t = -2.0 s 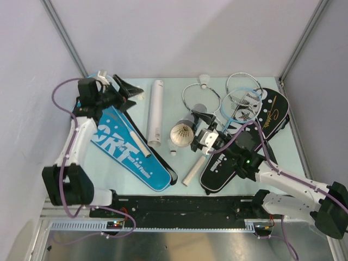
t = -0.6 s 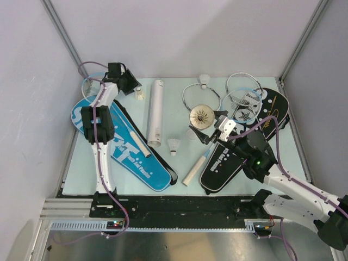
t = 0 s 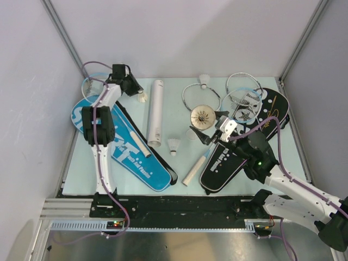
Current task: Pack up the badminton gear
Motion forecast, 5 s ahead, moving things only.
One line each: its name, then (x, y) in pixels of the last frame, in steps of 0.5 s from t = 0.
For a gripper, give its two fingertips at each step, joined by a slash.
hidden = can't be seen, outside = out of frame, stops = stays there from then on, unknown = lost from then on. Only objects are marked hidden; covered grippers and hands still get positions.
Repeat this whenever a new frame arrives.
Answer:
black shuttlecock tube: (203, 117) (205, 119) (206, 121) (207, 124) (208, 126) (207, 126) (206, 126) (203, 127) (199, 128) (198, 126) (196, 123)
cream feather shuttlecock: (142, 96) (137, 104) (136, 119) (136, 134) (136, 150) (136, 151) (136, 149) (135, 143) (134, 133) (141, 132) (148, 131)
robot's left gripper: (139, 92)/(142, 89) (132, 98)/(135, 95) (123, 126)/(128, 124) (123, 146)/(134, 145) (120, 143)/(135, 140) (128, 155)/(136, 147) (130, 149)/(134, 144) (133, 143)/(133, 143) (125, 123)/(125, 123) (139, 124)/(139, 124) (145, 128)/(145, 128)
robot's right gripper: (191, 124)/(202, 110) (193, 128)/(205, 114) (196, 133)/(207, 120) (197, 133)/(209, 120) (197, 133)/(208, 120) (195, 133)/(207, 120) (195, 133)/(206, 120) (194, 134)/(205, 121) (197, 133)/(207, 119) (198, 128)/(203, 114) (191, 128)/(195, 115)

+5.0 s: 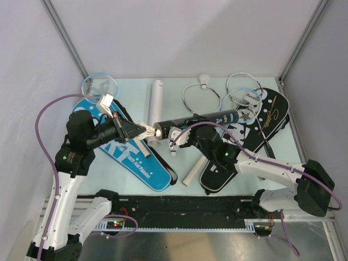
black shuttlecock tube: (196, 123) (192, 119) (191, 121) (189, 122) (195, 119) (195, 119) (195, 122) (194, 123) (202, 119) (217, 112) (236, 128)
cream feather shuttlecock: (149, 131) (152, 126) hidden hidden hidden hidden hidden hidden hidden (201, 99) (221, 102)
robot's left gripper: (145, 128)/(145, 128) (154, 124)/(154, 124) (160, 122)/(160, 122) (155, 126)/(160, 125) (151, 125)/(158, 124) (150, 124)/(158, 123) (150, 123)/(159, 122) (152, 126)/(161, 124) (147, 122)/(157, 122) (154, 119)/(164, 118) (180, 116)/(188, 115)
robot's right gripper: (190, 128)/(194, 115) (186, 124)/(191, 111) (184, 126)/(189, 113) (184, 126)/(189, 113) (189, 123)/(195, 110) (189, 123)/(196, 109) (187, 126)/(194, 113) (186, 127)/(192, 114) (198, 121)/(206, 108) (212, 116)/(226, 105) (221, 117)/(237, 106)

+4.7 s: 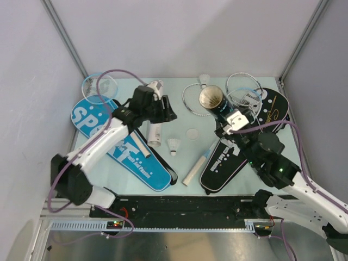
black shuttlecock tube: (228, 122) (243, 133) (245, 134) (244, 134) (244, 134) (241, 133) (230, 128) (216, 127) (206, 127) (201, 126) (199, 127)
cream feather shuttlecock: (213, 100) (228, 104) (231, 105) (229, 106) (229, 106) (225, 108) (211, 112) hidden hidden hidden hidden
translucent round tube lid: (192, 134) (192, 134) (192, 134) (192, 134) (191, 134) (188, 129) (184, 115) (171, 104) (163, 111) (162, 123) (162, 127)
robot's left gripper: (166, 118)/(176, 117) (184, 123)/(191, 122) (185, 130)/(190, 130) (185, 134)/(188, 134) (185, 134)/(185, 134) (184, 133)/(184, 133) (182, 118)/(182, 118) (163, 104)/(163, 104) (153, 109)/(153, 109) (156, 126)/(156, 126) (156, 127)/(156, 127)
robot's right gripper: (217, 116)/(232, 105) (224, 119)/(240, 108) (225, 120)/(242, 109) (225, 120)/(241, 109) (225, 120)/(241, 109) (225, 122)/(241, 111) (218, 126)/(233, 115) (210, 132)/(220, 119) (200, 132)/(207, 119) (194, 130)/(201, 116) (192, 131)/(198, 118)

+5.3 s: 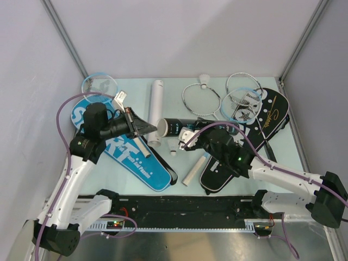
black shuttlecock tube: (198, 128) (198, 129) (196, 129) (194, 129) (197, 126) (199, 123) (202, 122) (204, 121) (204, 124) (203, 128) (201, 132)
translucent round tube lid: (162, 128) (161, 129) (160, 150) (159, 178) (159, 178) (159, 178) (159, 178) (159, 174) (154, 152) (152, 134) (155, 134)
robot's left gripper: (156, 128)/(156, 128) (155, 128)/(156, 128) (154, 129)/(156, 128) (150, 130)/(154, 128) (143, 151)/(148, 149) (149, 168)/(154, 167) (149, 177)/(154, 176) (153, 176)/(153, 176) (153, 167)/(153, 167) (146, 132)/(146, 132) (149, 128)/(149, 128)
robot's right gripper: (192, 132)/(198, 118) (191, 132)/(197, 119) (190, 134)/(195, 121) (188, 135)/(193, 121) (193, 132)/(202, 119) (196, 129)/(206, 116) (200, 128)/(211, 115) (200, 127)/(211, 115) (200, 128)/(211, 115) (200, 135)/(209, 122) (193, 142)/(199, 127)

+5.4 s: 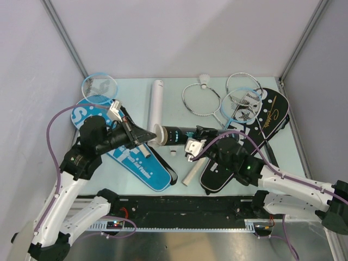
black shuttlecock tube: (199, 136) (199, 136) (199, 137) (199, 137) (199, 138) (198, 139) (203, 134) (217, 125) (224, 125) (226, 126) (223, 126)
translucent round tube lid: (158, 134) (159, 137) (160, 139) (159, 140) (156, 145) (163, 157) (166, 158) (166, 158) (167, 158) (168, 157) (169, 152)
white plastic shuttlecock: (173, 146) (173, 146) (173, 146) (173, 146) (173, 146) (173, 146) (175, 146) (176, 146) (177, 146) (179, 147) (185, 149)
robot's left gripper: (156, 135)/(156, 135) (157, 137)/(157, 137) (156, 141)/(156, 141) (155, 142)/(155, 142) (154, 143)/(154, 143) (151, 146)/(153, 145) (144, 146)/(148, 145) (155, 148)/(159, 147) (160, 152)/(164, 151) (160, 155)/(163, 155) (162, 154)/(162, 154)
robot's right gripper: (190, 141)/(196, 127) (191, 141)/(197, 127) (191, 141)/(196, 127) (192, 141)/(196, 128) (192, 143)/(196, 129) (191, 143)/(195, 129) (195, 140)/(201, 126) (206, 130)/(219, 119) (216, 126)/(231, 116) (216, 125)/(231, 115) (214, 126)/(228, 116)

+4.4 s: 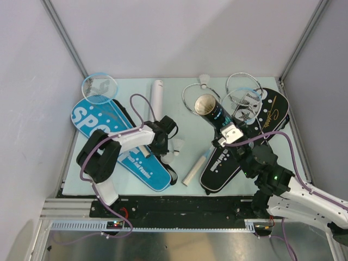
black shuttlecock tube: (226, 126) (223, 126) (221, 126) (212, 132) (203, 138) (202, 138) (203, 138) (202, 138) (202, 139) (201, 141) (199, 141)
translucent round tube lid: (167, 157) (169, 154) (165, 138) (163, 135) (160, 133) (161, 136) (161, 139) (160, 140) (159, 140) (158, 143) (157, 144)
white plastic shuttlecock: (178, 146) (185, 148) (186, 150) (186, 150) (186, 150) (186, 150) (186, 150) (186, 150) (186, 150) hidden hidden
robot's left gripper: (160, 155)/(163, 155) (163, 154)/(163, 154) (159, 139)/(159, 139) (145, 120)/(145, 120) (155, 133)/(155, 133) (158, 140)/(158, 140) (157, 141)/(157, 141) (156, 141)/(156, 141) (155, 141)/(155, 141) (153, 144)/(155, 143) (153, 145)/(156, 144)
robot's right gripper: (216, 126)/(231, 115) (214, 126)/(228, 116) (210, 129)/(224, 118) (200, 141)/(208, 127) (194, 143)/(200, 129) (193, 141)/(199, 128) (194, 141)/(199, 128) (194, 142)/(198, 129) (193, 143)/(197, 130) (192, 145)/(196, 132) (191, 146)/(194, 133)

